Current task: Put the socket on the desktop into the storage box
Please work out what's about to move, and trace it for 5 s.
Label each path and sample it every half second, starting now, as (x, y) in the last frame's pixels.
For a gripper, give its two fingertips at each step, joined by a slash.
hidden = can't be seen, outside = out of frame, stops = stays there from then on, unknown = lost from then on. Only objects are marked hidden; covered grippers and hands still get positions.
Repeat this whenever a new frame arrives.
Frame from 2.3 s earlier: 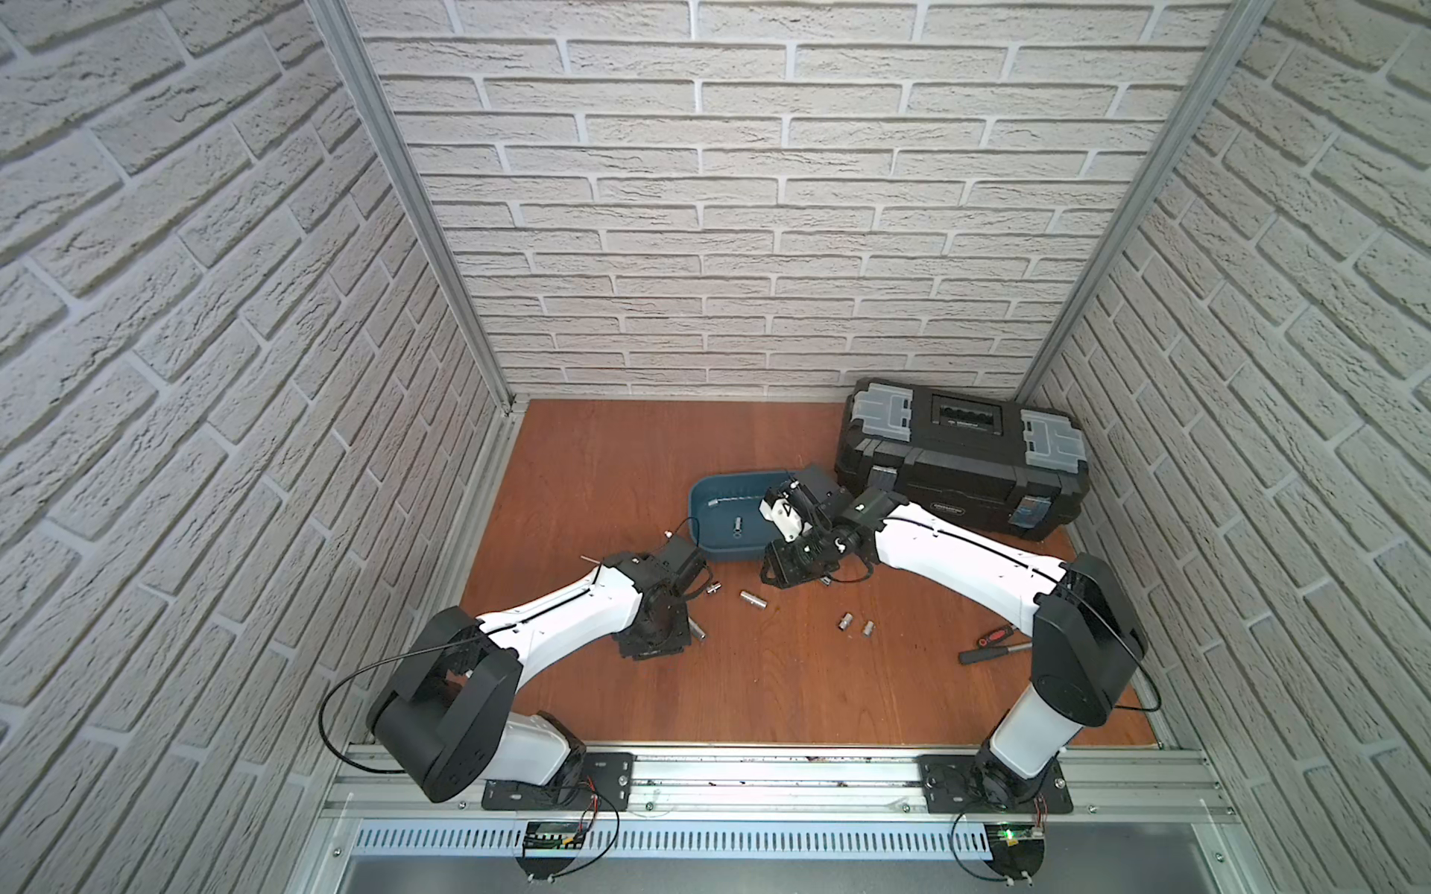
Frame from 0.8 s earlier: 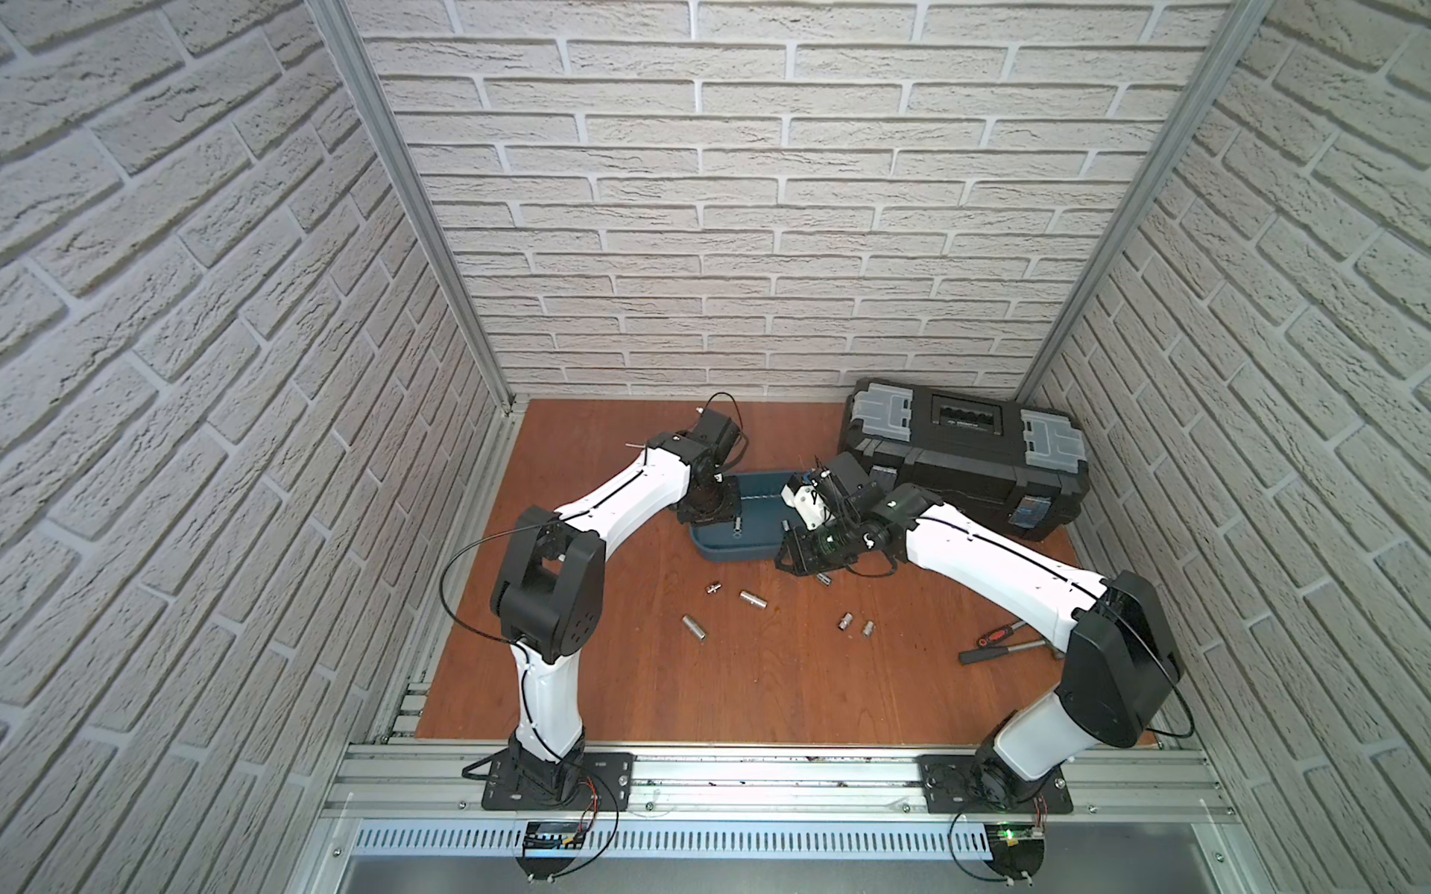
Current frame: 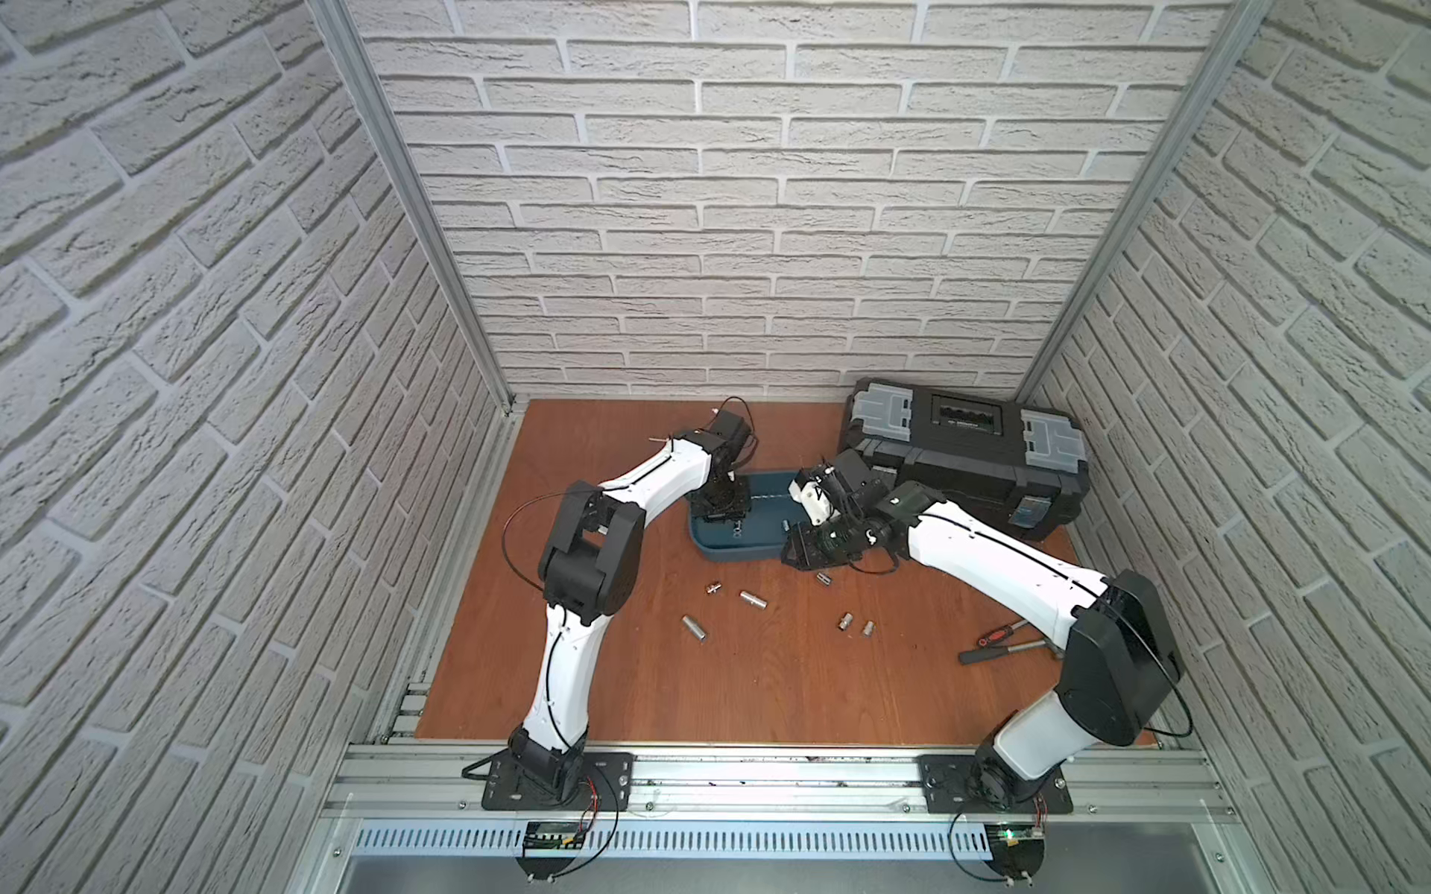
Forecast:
robot's left gripper: (726, 519)/(741, 517) (723, 525)/(742, 522) (719, 524)/(744, 522) (725, 507)/(754, 504) (737, 515)/(765, 512) (743, 536)/(772, 534) (739, 546)/(768, 545) stops
robot's right gripper: (783, 558)/(802, 556) (786, 557)/(804, 556) (792, 557)/(813, 556) (814, 554)/(836, 554) (828, 554)/(850, 556) (831, 560)/(851, 562) (823, 557)/(843, 559) stops

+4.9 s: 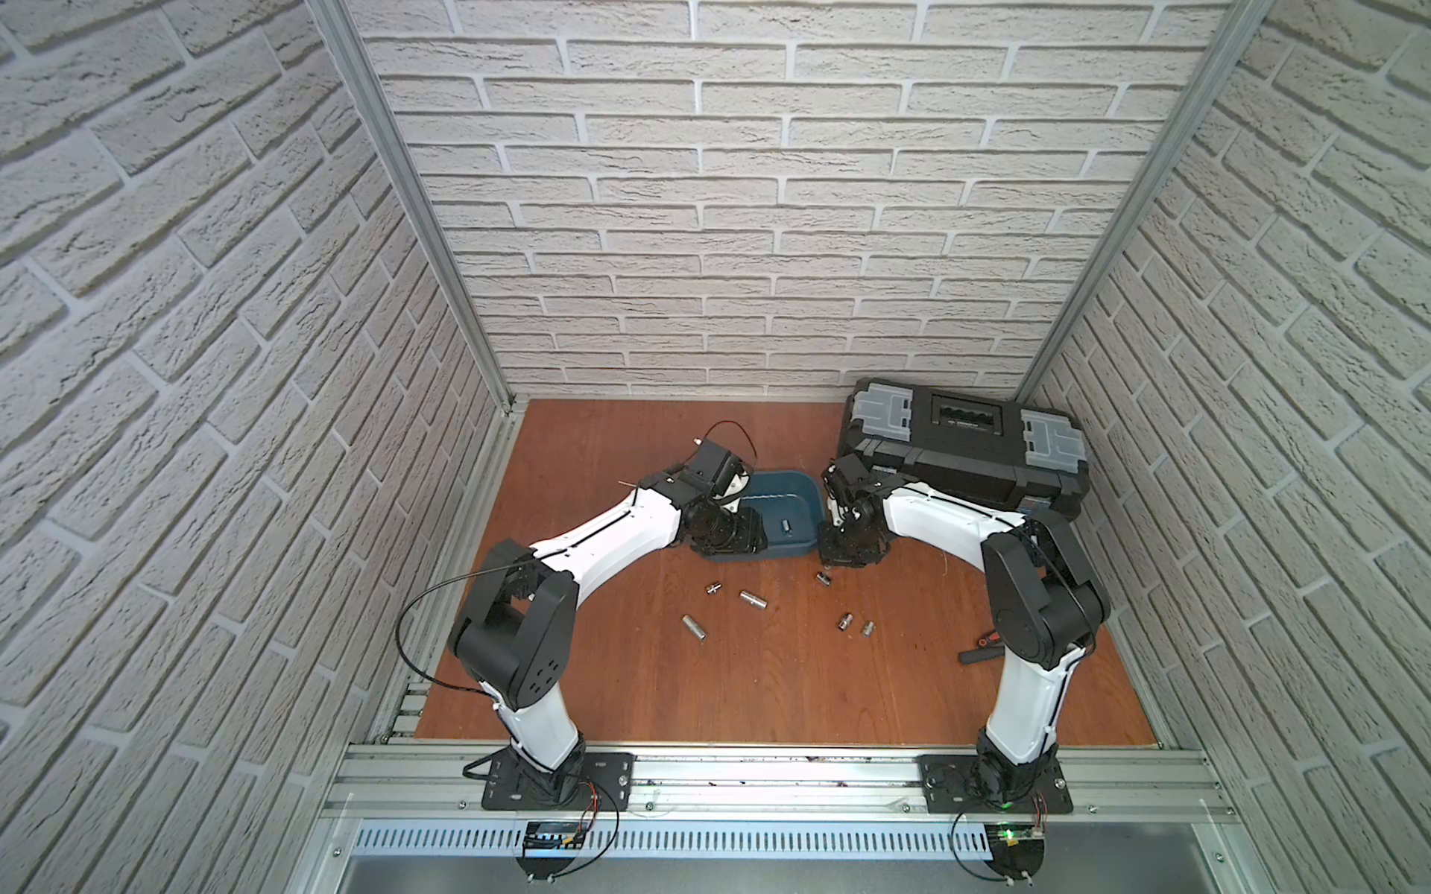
small silver socket: (787, 525) (787, 525) (787, 525) (787, 525) (787, 525) (787, 525) (774, 525) (751, 527) (747, 527) hidden hidden
robot's left gripper: (738, 547)/(767, 546) (737, 544)/(766, 543) (727, 540)/(757, 538) (706, 546)/(737, 543) (692, 551)/(723, 547) (688, 554)/(718, 549) (686, 555)/(717, 550) (688, 556)/(719, 551) (710, 562)/(740, 560) (735, 569)/(766, 569) (747, 573)/(778, 575)
robot's right gripper: (825, 561)/(835, 563) (833, 553)/(843, 554) (832, 536)/(842, 537) (804, 516)/(814, 517) (785, 521)/(795, 521) (782, 522)/(793, 522) (780, 521)/(797, 521) (781, 519)/(799, 519) (799, 523)/(820, 523) (820, 553)/(841, 552) (821, 564)/(839, 562)

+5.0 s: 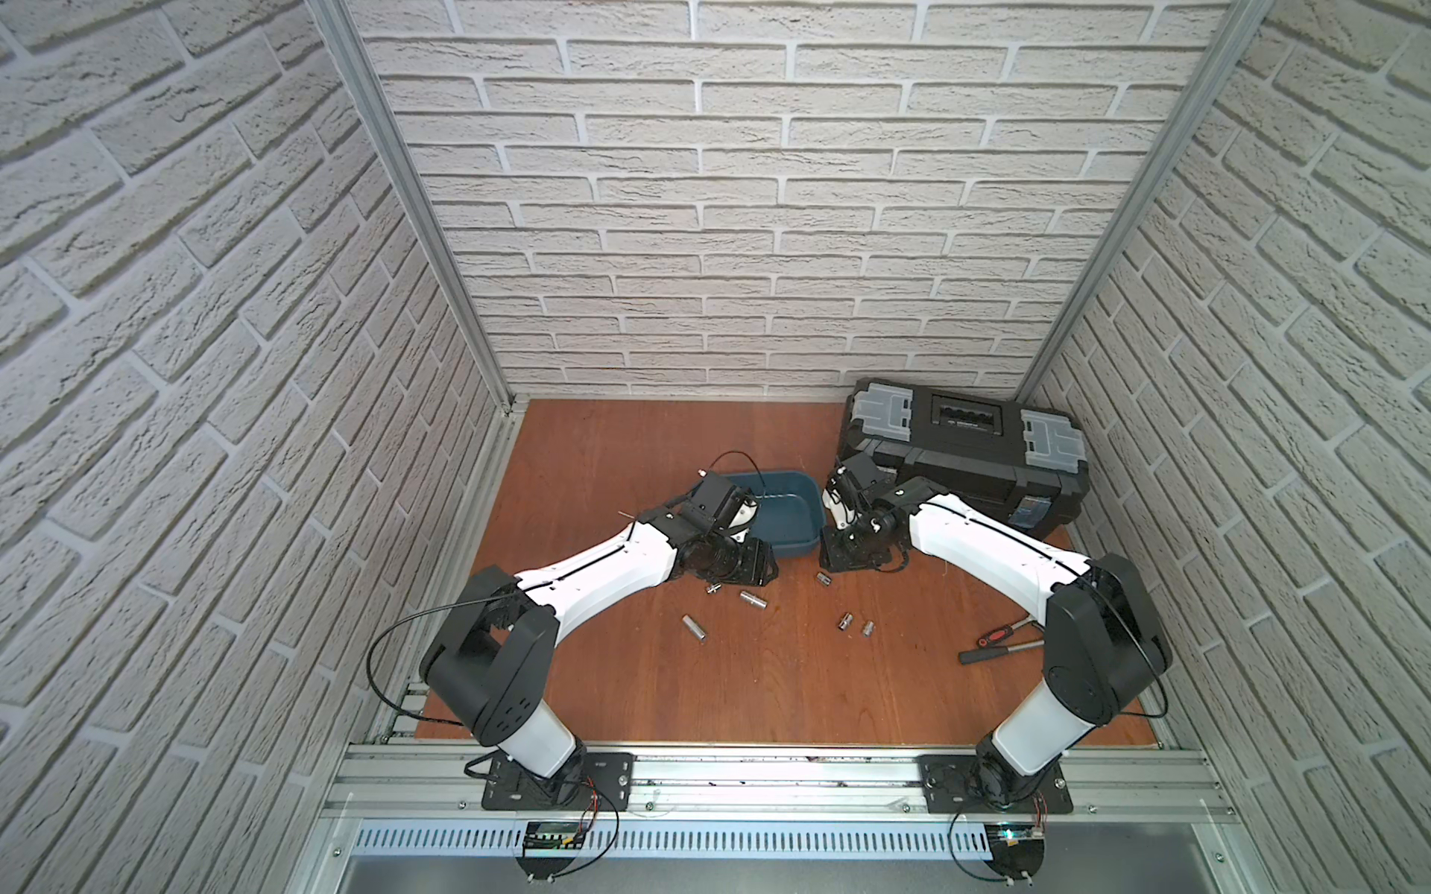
small silver socket: (823, 579) (823, 579) hidden hidden hidden hidden hidden hidden hidden hidden (780, 507)
robot's left gripper: (747, 573)/(778, 575) (747, 572)/(778, 574) (743, 570)/(774, 571) (741, 568)/(772, 569) (739, 568)/(770, 569) (731, 562)/(762, 561) (719, 546)/(749, 543) (709, 535)/(739, 530) stops
robot's right gripper: (821, 564)/(839, 562) (816, 573)/(833, 571) (814, 577)/(828, 575) (813, 579)/(826, 577) (814, 584)/(823, 582) (815, 579)/(823, 577) (804, 538)/(813, 536) (777, 513)/(785, 512) (771, 509)/(779, 508) (775, 507)/(784, 507) (776, 504)/(790, 503)

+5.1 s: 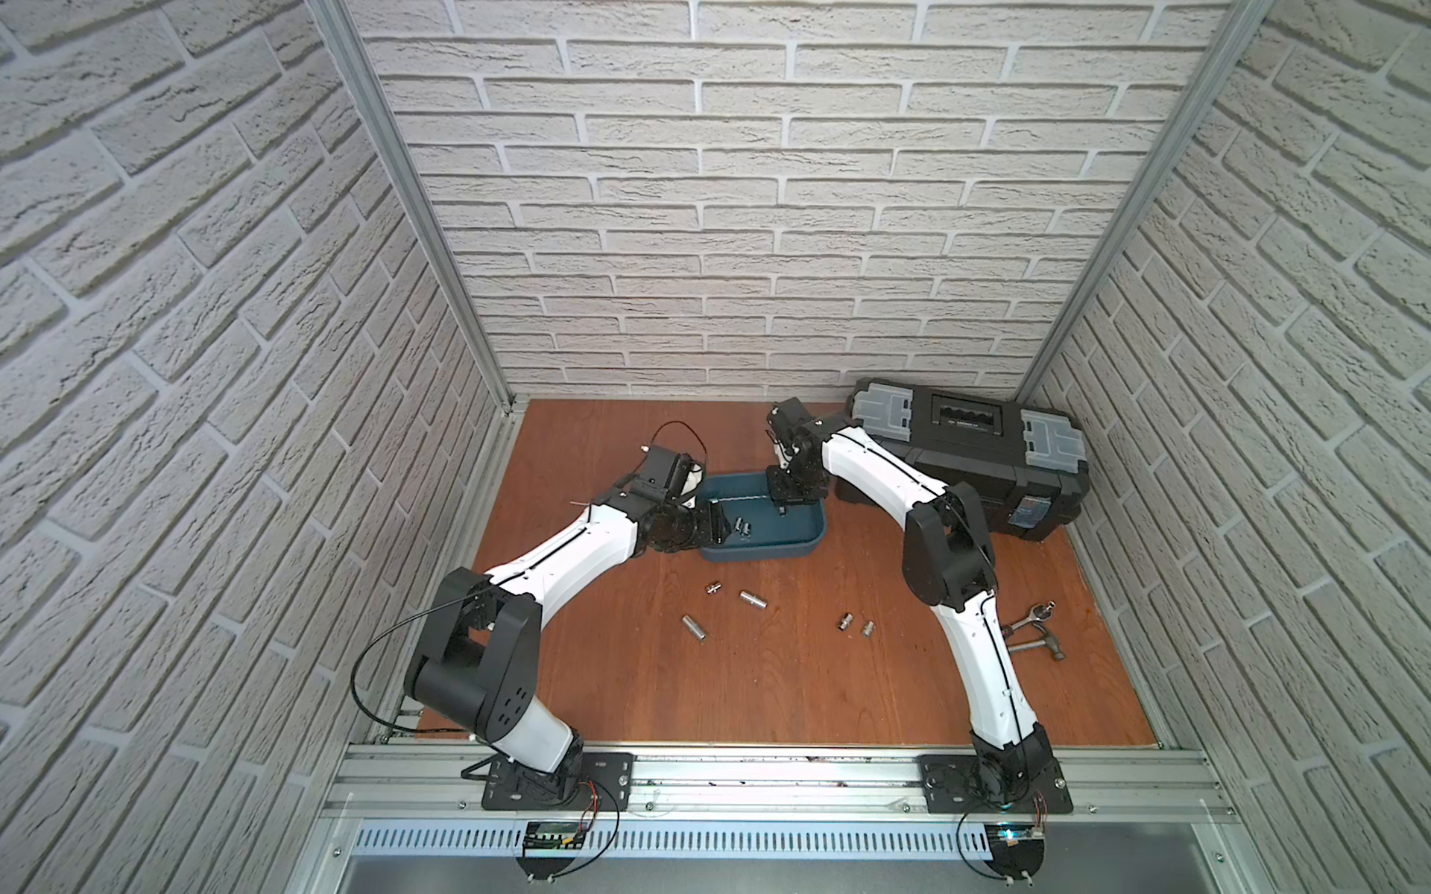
robot's left gripper: (699, 536)/(729, 530) (698, 538)/(728, 533) (716, 548)/(748, 546) (756, 566)/(789, 568) (762, 581)/(794, 589) (773, 593)/(802, 605) (776, 597)/(804, 610) (769, 605)/(798, 618) (765, 608)/(794, 621) (765, 605)/(794, 618) (749, 580)/(780, 588)
robot's right gripper: (776, 504)/(790, 503) (779, 511)/(794, 510) (796, 518)/(813, 517) (830, 553)/(850, 552) (865, 582)/(886, 584) (872, 604)/(892, 607) (863, 613)/(883, 616) (863, 624)/(882, 627) (863, 629)/(875, 631) (866, 630)/(874, 631) (855, 591)/(862, 592)

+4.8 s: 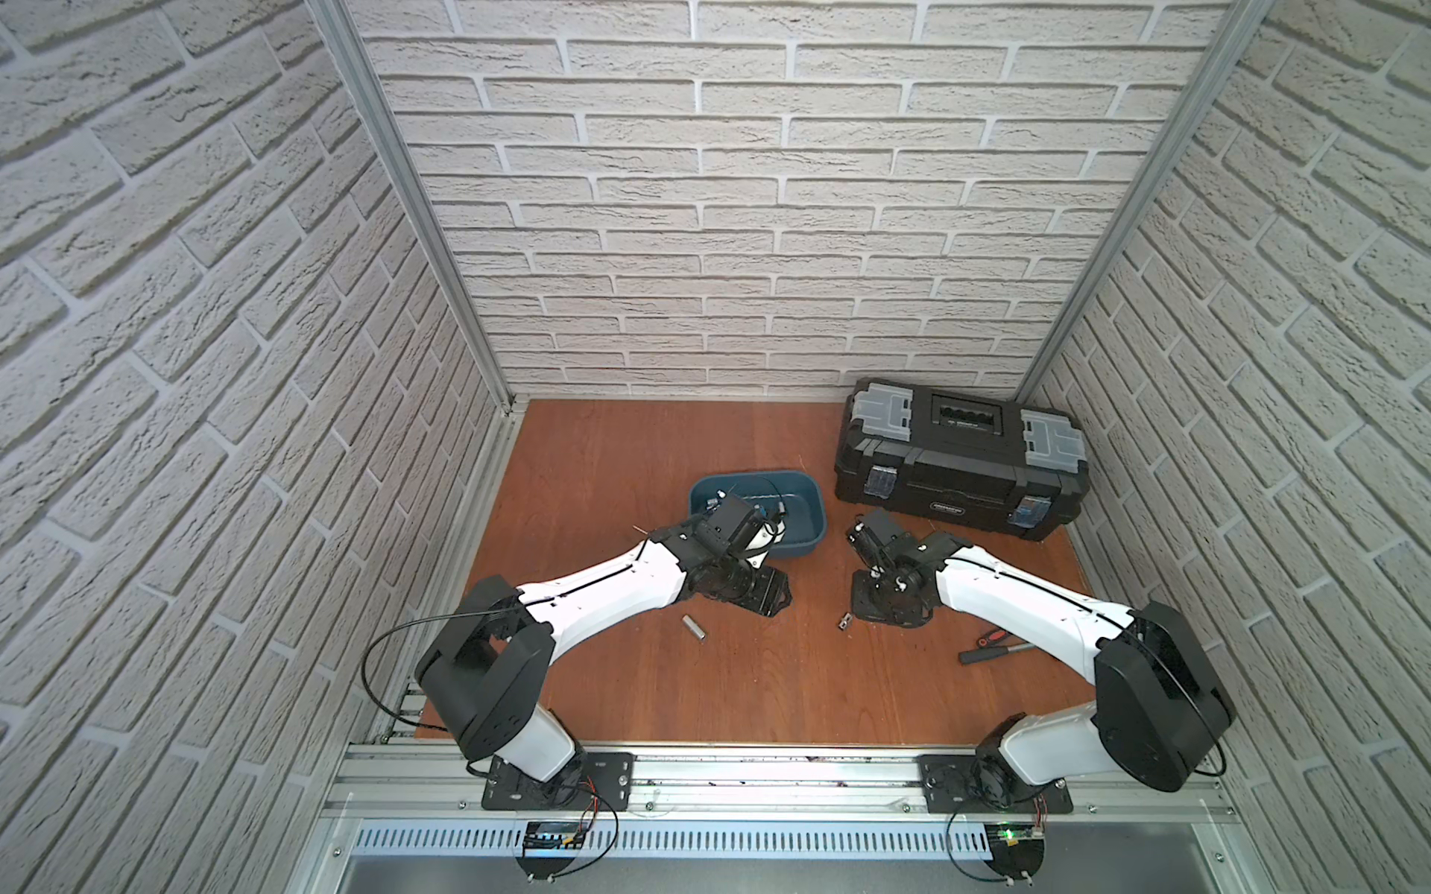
robot's left gripper: (758, 591)/(789, 602) (732, 565)/(764, 569) (712, 553)/(745, 552) (693, 563)/(727, 560) (679, 580)/(714, 576) (671, 592)/(705, 586) (667, 604)/(702, 598) (668, 621)/(702, 615) (671, 633)/(702, 627) stops
robot's right gripper: (864, 612)/(871, 613) (829, 550)/(836, 551) (792, 523)/(799, 523) (776, 529)/(783, 529) (766, 528)/(773, 528) (764, 523)/(772, 524) (762, 527)/(776, 527) (774, 519)/(790, 519) (797, 536)/(813, 537) (804, 562)/(820, 561) (787, 603)/(801, 598)

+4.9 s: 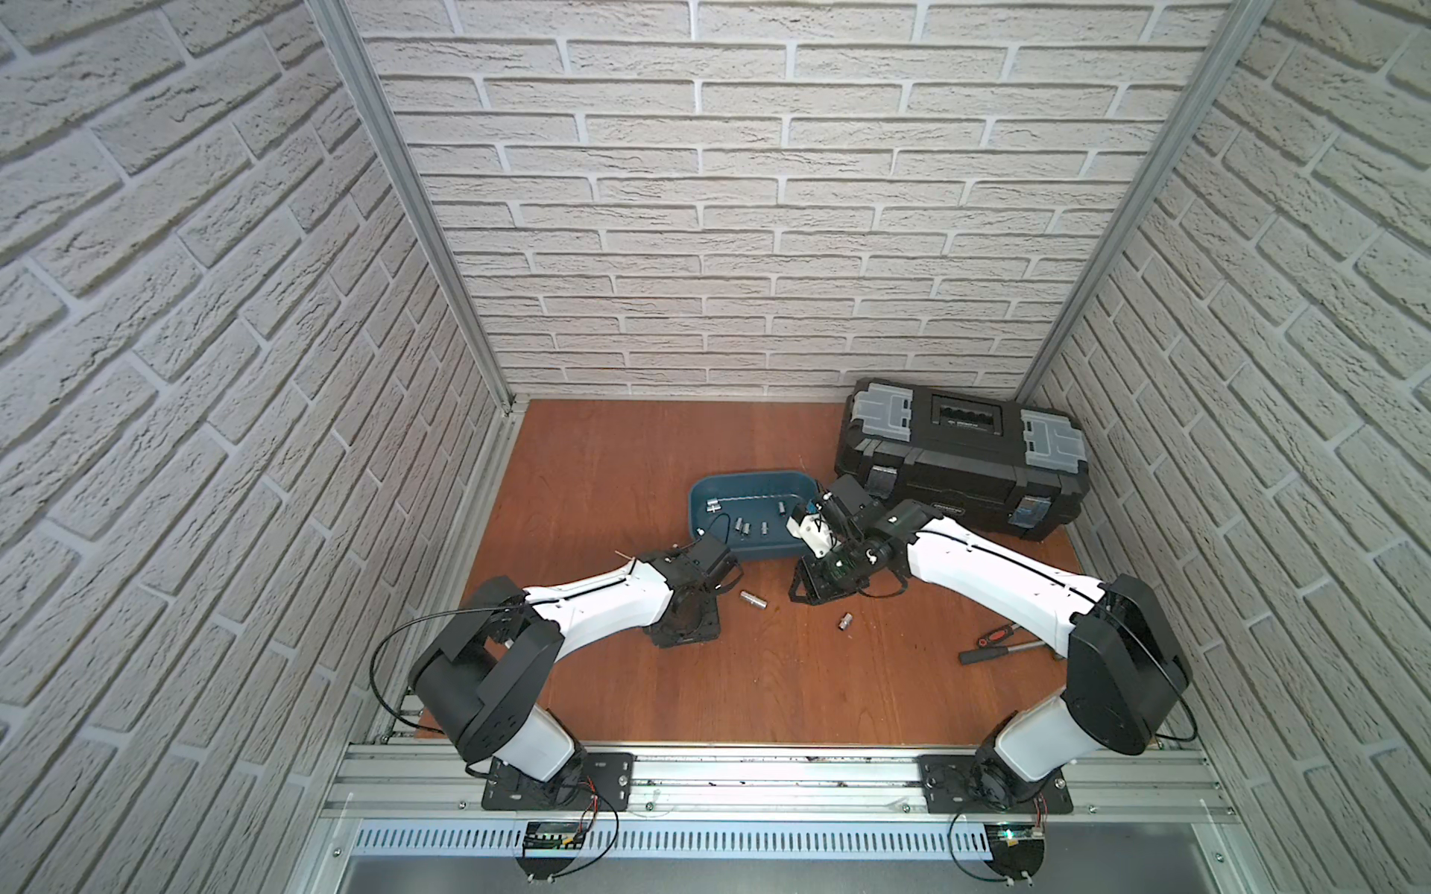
robot's left gripper: (679, 635)/(705, 631) (684, 632)/(703, 629) (688, 630)/(698, 628) (688, 591)/(698, 589) (709, 546)/(719, 544) (731, 524)/(741, 523) (734, 521)/(744, 520) (733, 521)/(743, 520) (728, 523)/(747, 521) (730, 519)/(750, 518) (741, 529)/(764, 529)
robot's right gripper: (791, 598)/(806, 594) (781, 607)/(794, 602) (777, 607)/(790, 601) (771, 600)/(784, 596) (786, 574)/(800, 572) (797, 564)/(811, 563) (799, 562)/(813, 562) (800, 561)/(815, 561) (800, 561)/(815, 561) (803, 559)/(819, 560) (820, 568)/(838, 570)

